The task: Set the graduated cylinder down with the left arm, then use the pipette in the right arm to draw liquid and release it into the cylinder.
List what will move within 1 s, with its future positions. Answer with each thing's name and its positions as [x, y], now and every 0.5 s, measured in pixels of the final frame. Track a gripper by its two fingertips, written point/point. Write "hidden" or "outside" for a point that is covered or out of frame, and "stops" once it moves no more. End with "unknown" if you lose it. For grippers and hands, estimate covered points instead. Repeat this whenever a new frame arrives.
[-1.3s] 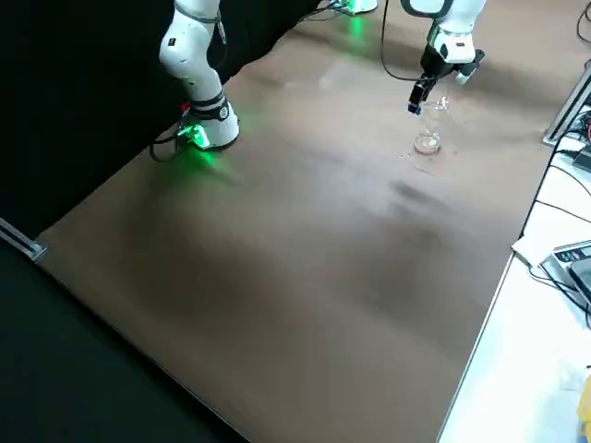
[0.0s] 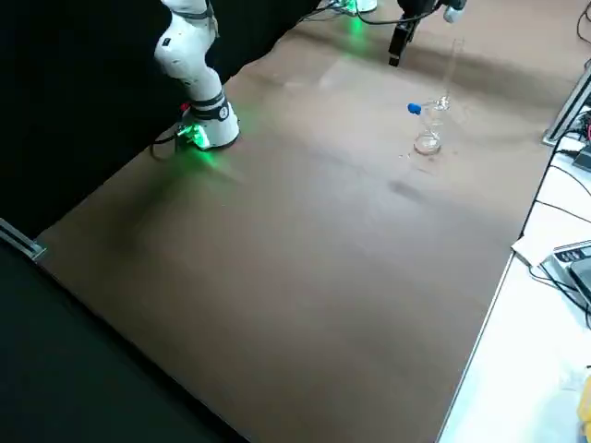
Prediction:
black robot gripper: [392, 65]/[395, 66] [365, 72]/[370, 73] [354, 74]/[359, 76]

